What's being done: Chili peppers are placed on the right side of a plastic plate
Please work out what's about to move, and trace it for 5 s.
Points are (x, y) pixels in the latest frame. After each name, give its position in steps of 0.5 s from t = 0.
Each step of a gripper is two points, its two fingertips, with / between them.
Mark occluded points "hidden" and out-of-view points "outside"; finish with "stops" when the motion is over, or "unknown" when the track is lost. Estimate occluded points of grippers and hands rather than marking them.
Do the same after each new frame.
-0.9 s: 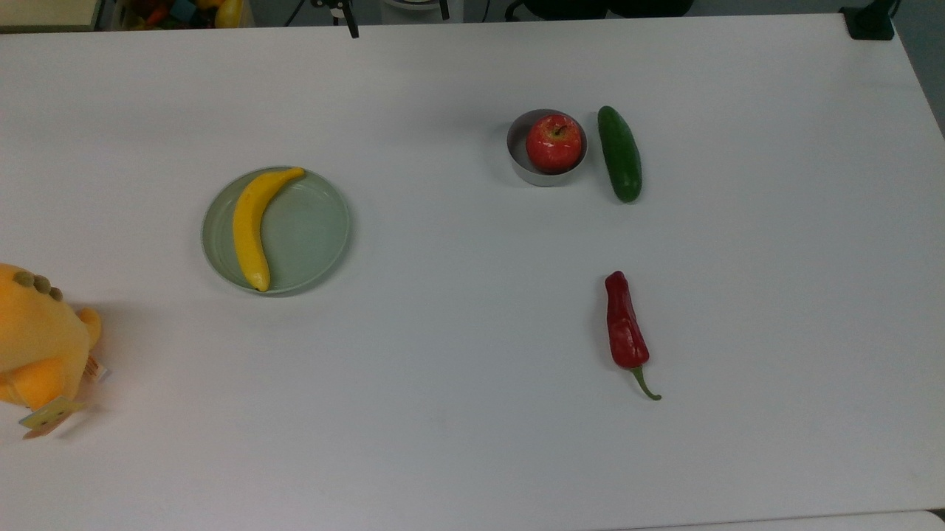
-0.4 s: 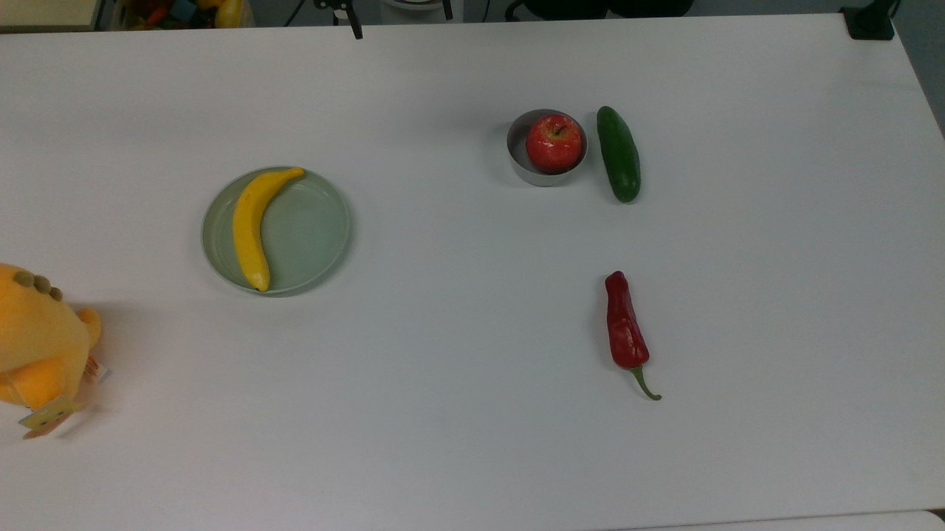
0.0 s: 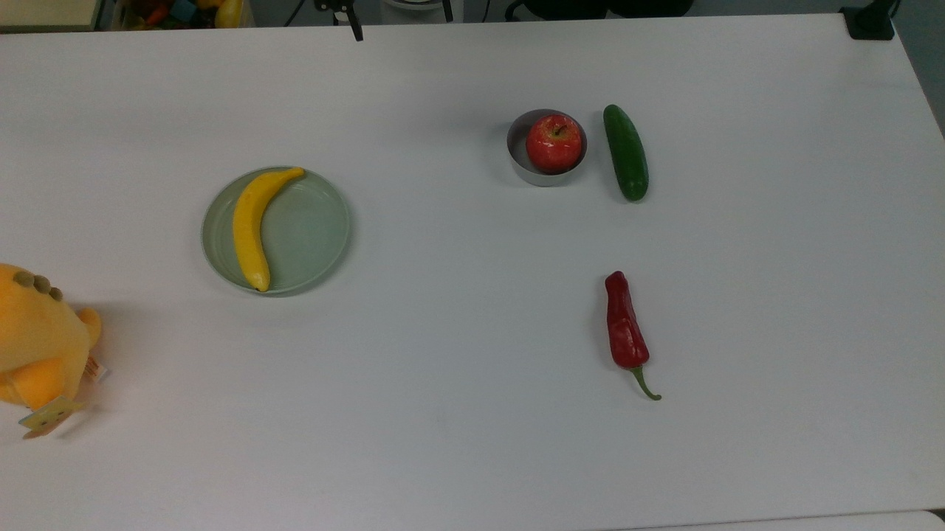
red chili pepper: (628, 329) (628, 329) (628, 329) (628, 329) (628, 329) (628, 329) (628, 329) (626, 330) (621, 336) (605, 321) (480, 259)
gripper: (364, 36)/(444, 20) (363, 52)/(444, 37) (407, 78)/(484, 60) (476, 146)/(554, 133) (540, 225)/(616, 219) (570, 294)/(642, 295) (588, 313)/(654, 312) (595, 325)/(640, 324) (605, 328)/(628, 328) (594, 311)/(621, 311) (480, 236)/(509, 242)

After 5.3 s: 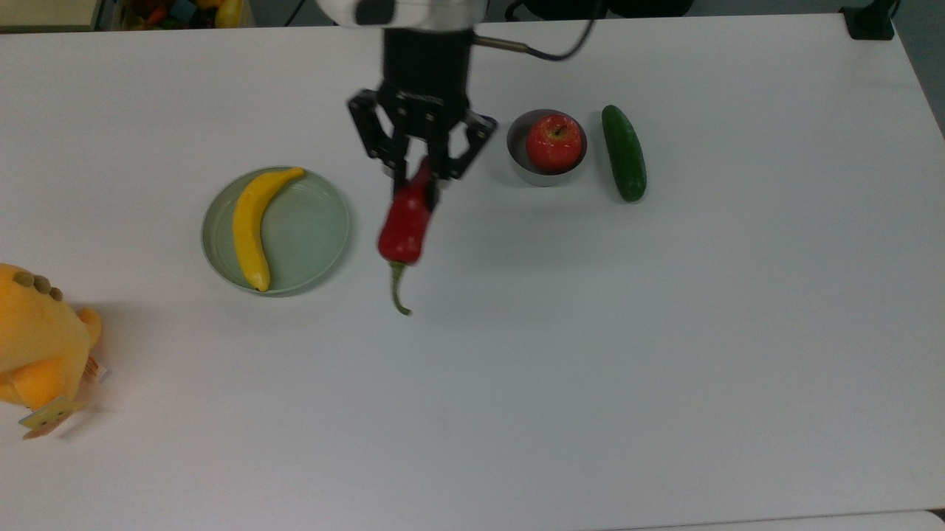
red chili pepper: (408, 224) (268, 152) (188, 143) (152, 169) (146, 210) (155, 224) (161, 227) (170, 229) stops
gripper: (402, 194)/(432, 201) (251, 119)/(282, 122) (174, 118)/(201, 118) (141, 155)/(163, 154) (137, 201)/(158, 202) (140, 210)/(180, 213) (122, 203)/(184, 206) (121, 145)/(184, 151) (166, 18)/(224, 41) outside outside

